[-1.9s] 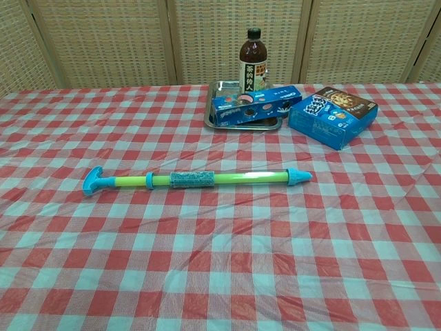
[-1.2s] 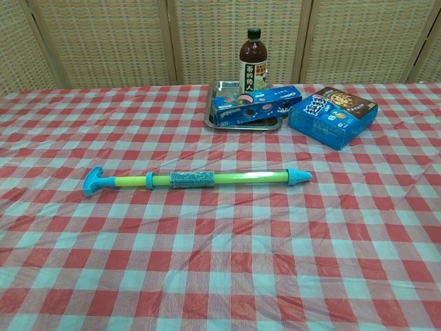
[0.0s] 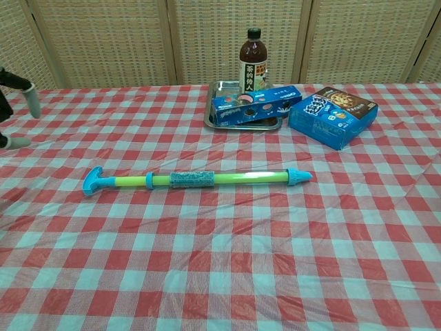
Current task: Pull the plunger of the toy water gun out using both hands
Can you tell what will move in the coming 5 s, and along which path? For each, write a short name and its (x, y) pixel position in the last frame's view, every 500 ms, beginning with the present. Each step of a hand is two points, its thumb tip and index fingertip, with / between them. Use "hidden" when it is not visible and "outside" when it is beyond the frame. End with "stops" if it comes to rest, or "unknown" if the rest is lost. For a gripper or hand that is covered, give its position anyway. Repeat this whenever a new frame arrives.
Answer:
green and blue toy water gun: (198, 179) (198, 179) (198, 179) (198, 179) (198, 179) (202, 186) (198, 167) (185, 126) (180, 90) (185, 73) (198, 72)
left robot hand: (29, 142)/(37, 116) (84, 158)/(93, 137) (113, 176)/(121, 157) (120, 187)/(127, 170) (122, 192)/(128, 176) (123, 183)/(129, 171) (113, 157)/(118, 146) (97, 120)/(102, 108) (90, 88)/(94, 74) (94, 72)/(98, 59) (105, 78)/(108, 64)
right robot hand: outside outside outside outside outside outside outside outside outside (394, 95)/(376, 47) (358, 100)/(346, 59)

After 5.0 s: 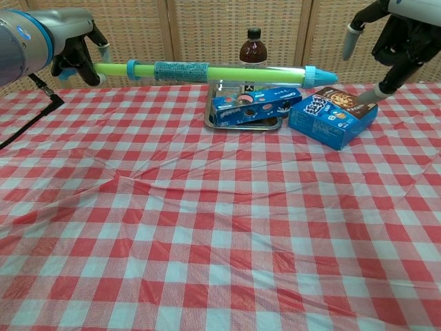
green and blue toy water gun: (198, 72) (210, 76) (216, 81) (221, 84) (224, 85) (224, 87) (223, 88) (222, 87) (222, 87) (222, 88) (223, 106)
left robot hand: (105, 78)/(108, 64) (113, 81)/(117, 67) (117, 85)/(121, 71) (122, 88)/(126, 74) (124, 90)/(128, 76) (117, 91)/(120, 77) (90, 98)/(92, 83) (61, 100)/(64, 85) (48, 102)/(51, 87) (44, 103)/(47, 89) (47, 116)/(52, 101)
right robot hand: (358, 100)/(346, 59) (346, 102)/(335, 62) (338, 106)/(333, 73) (336, 108)/(332, 75) (334, 106)/(332, 79) (340, 106)/(339, 82) (370, 103)/(369, 79) (397, 99)/(396, 74) (412, 99)/(411, 74) (418, 98)/(415, 74) (416, 115)/(403, 77)

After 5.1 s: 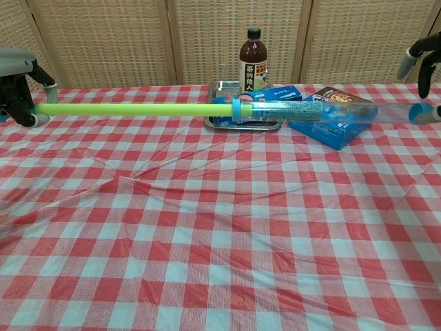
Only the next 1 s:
green and blue toy water gun: (223, 110) (232, 170) (234, 182)
left robot hand: (48, 119)/(53, 104) (38, 145)/(56, 101) outside
right robot hand: (416, 119)/(400, 78) (427, 145)/(403, 74) (439, 137)/(430, 58)

